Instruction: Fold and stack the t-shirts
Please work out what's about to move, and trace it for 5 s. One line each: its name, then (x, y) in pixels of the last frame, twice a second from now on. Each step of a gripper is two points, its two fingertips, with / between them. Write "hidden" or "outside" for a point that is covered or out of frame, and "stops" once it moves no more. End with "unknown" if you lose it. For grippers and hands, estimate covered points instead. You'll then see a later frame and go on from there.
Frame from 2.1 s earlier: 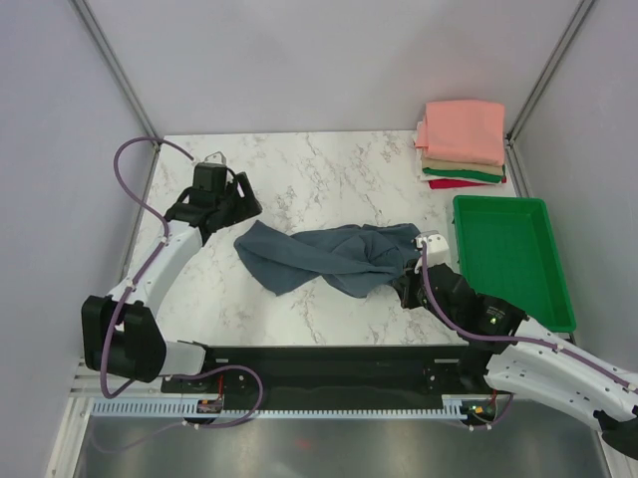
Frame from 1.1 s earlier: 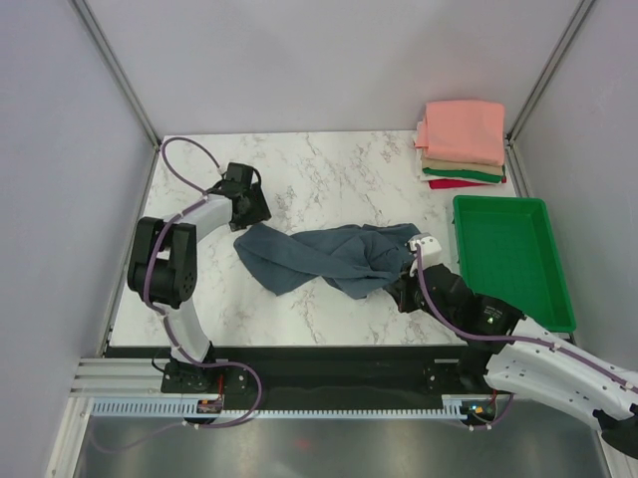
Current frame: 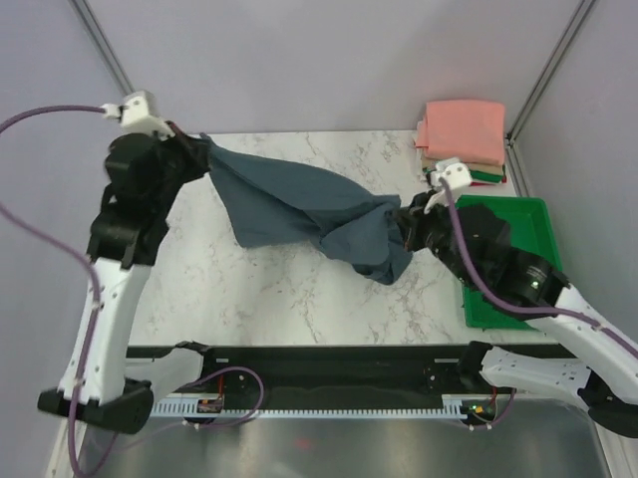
blue-gray t-shirt: (309, 209) (311, 235) (282, 263) (316, 266) (320, 266) (310, 260) (278, 242) (269, 240) stops
robot's left gripper: (206, 142)/(206, 142) (109, 180)/(109, 180) (141, 134)/(141, 134) (169, 202)/(184, 196) (224, 216)/(237, 211) (252, 214)/(260, 211) (195, 191)/(205, 187) (184, 193)/(202, 185) (181, 246)/(199, 236) (184, 254)/(201, 244) (184, 253)/(200, 243)
robot's right gripper: (393, 210)/(393, 210) (502, 187)/(502, 187) (400, 123)/(400, 123) (345, 154)/(372, 138) (355, 195)/(384, 184) (363, 216)/(393, 207) (362, 216)/(392, 206) (354, 263)/(381, 256) (355, 333)/(371, 327) (352, 332)/(353, 331) (357, 294)/(390, 287)

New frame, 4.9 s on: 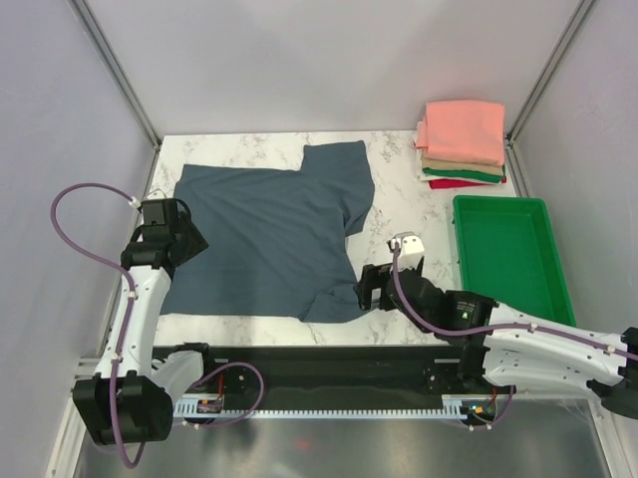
blue-gray t-shirt: (269, 237) (269, 237) (269, 237) (270, 238) (270, 238) (271, 239) (271, 239) (271, 239) (271, 239) (278, 226) (296, 219)
robot's left gripper: (184, 253)/(200, 243) (186, 253)/(201, 243) (189, 251)/(204, 241) (190, 249)/(206, 239) (192, 249)/(207, 239) (190, 250)/(205, 240) (190, 250)/(205, 241) (190, 250)/(205, 241) (190, 250)/(205, 241) (190, 252)/(204, 242) (220, 278)/(229, 270)
robot's right gripper: (355, 288)/(387, 280) (360, 321)/(387, 312) (305, 305)/(328, 290) (317, 303)/(327, 296) (324, 296)/(324, 296) (339, 307)/(344, 304) (324, 313)/(342, 302) (317, 304)/(328, 297) (325, 299)/(325, 299) (353, 273)/(353, 273) (393, 211)/(393, 211)

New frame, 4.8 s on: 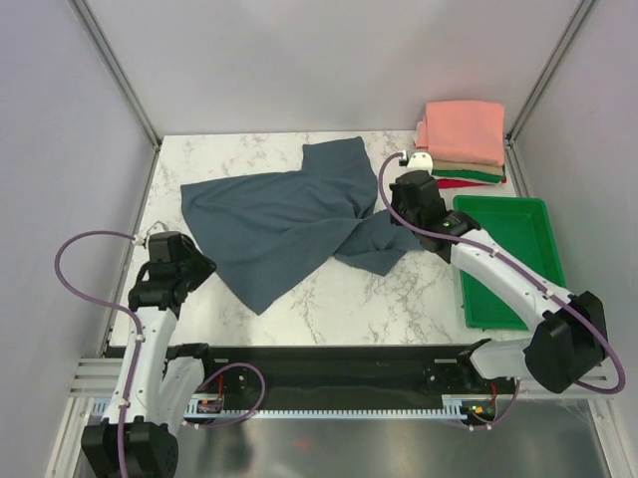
blue-gray t-shirt: (296, 219) (296, 219) (296, 219) (305, 215) (314, 223) (347, 254) (334, 253) (314, 246) (314, 248) (306, 246) (289, 240)
robot's left gripper: (205, 271)/(213, 263) (247, 301)/(261, 294) (255, 313)/(270, 306) (264, 291)/(264, 291) (200, 195)/(200, 195) (147, 166)/(147, 166) (128, 140)/(128, 140) (181, 157)/(196, 155) (200, 194)/(218, 190) (224, 261)/(239, 256) (190, 239)/(202, 233)
robot's right gripper: (395, 206)/(395, 206) (394, 222)/(394, 222) (394, 221)/(394, 221) (396, 222)/(396, 222) (468, 166)/(468, 166) (575, 192)/(575, 192) (517, 96)/(517, 96) (335, 120)/(363, 105) (351, 139)/(383, 129) (347, 201)/(374, 195) (325, 202)/(349, 199)

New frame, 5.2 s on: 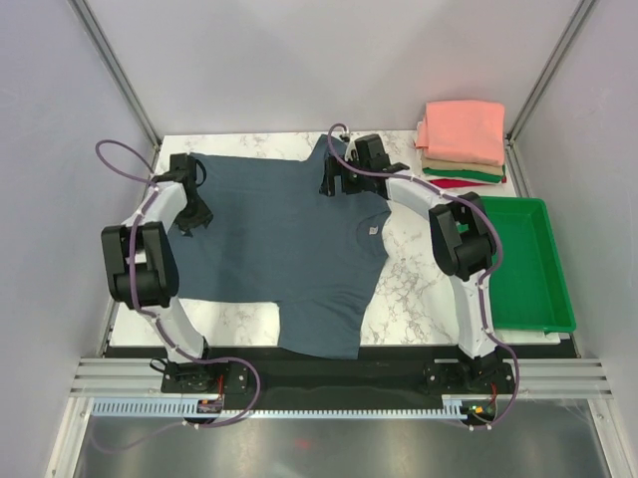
blue-gray t-shirt: (282, 237) (282, 237) (282, 237) (282, 237) (282, 236) (282, 236) (282, 236) (291, 233) (317, 225) (325, 219) (325, 217)
robot's left gripper: (192, 234)/(205, 226) (210, 219)/(231, 216) (205, 221)/(225, 219) (206, 221)/(225, 219) (206, 222)/(225, 220) (205, 223)/(225, 221) (208, 233)/(228, 232) (219, 246)/(238, 246) (242, 221)/(260, 221) (251, 197)/(268, 197) (194, 249)/(210, 236)
robot's right gripper: (322, 191)/(347, 187) (335, 158)/(360, 154) (352, 168)/(368, 165) (360, 163)/(360, 163) (356, 126)/(383, 123) (345, 154)/(375, 151) (322, 228)/(348, 226) (340, 213)/(364, 217) (368, 190)/(391, 199) (374, 193)/(400, 200) (377, 241)/(407, 245)

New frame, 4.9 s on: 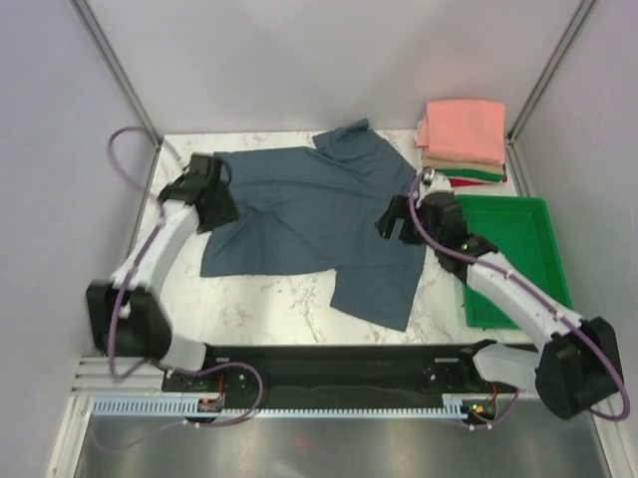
blue-gray t-shirt: (325, 217) (325, 217) (325, 217) (325, 217) (325, 217) (325, 217) (325, 217) (325, 217) (324, 216) (320, 210) (318, 198)
robot's left gripper: (212, 229)/(232, 221) (193, 285)/(205, 270) (197, 283)/(207, 269) (201, 274)/(205, 268) (205, 270)/(205, 270) (207, 268)/(207, 268) (208, 267)/(208, 267) (212, 267)/(212, 267) (204, 255)/(204, 255) (209, 253)/(209, 253) (206, 230)/(206, 230)
robot's right gripper: (377, 224)/(406, 228) (379, 256)/(407, 260) (379, 261)/(408, 264) (379, 265)/(408, 268) (388, 282)/(416, 288) (384, 320)/(410, 324) (391, 332)/(391, 332) (404, 313)/(404, 313) (406, 281)/(406, 281) (405, 234)/(405, 234) (395, 178)/(395, 178)

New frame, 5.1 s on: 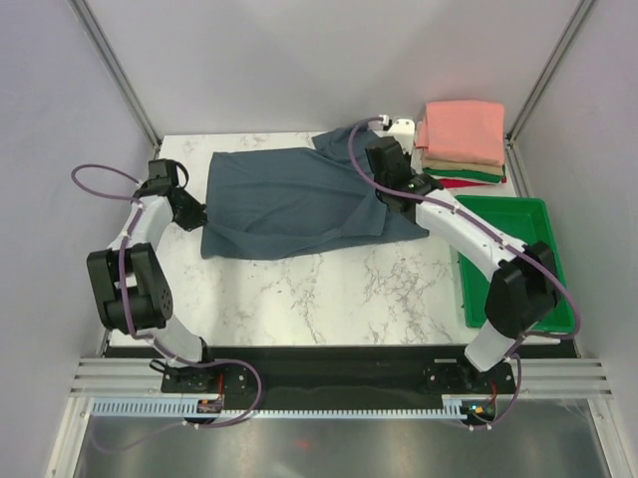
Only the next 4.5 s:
blue-gray t-shirt: (317, 195) (317, 193) (317, 191) (317, 191) (317, 191) (317, 191) (317, 185) (321, 193) (320, 220) (320, 227)
robot's left gripper: (205, 222)/(205, 222) (204, 218)/(204, 218) (196, 202)/(206, 193) (208, 264)/(216, 253) (207, 255)/(214, 245) (205, 249)/(211, 240) (199, 231)/(199, 231) (186, 235)/(186, 235) (162, 274)/(175, 249) (181, 255)/(199, 239)
robot's right gripper: (393, 169)/(393, 169) (390, 154)/(390, 154) (382, 131)/(411, 134) (387, 216)/(411, 222) (406, 225)/(425, 233) (413, 224)/(423, 229) (419, 227)/(419, 227) (430, 226)/(430, 226) (422, 258)/(439, 270) (394, 233)/(414, 240)

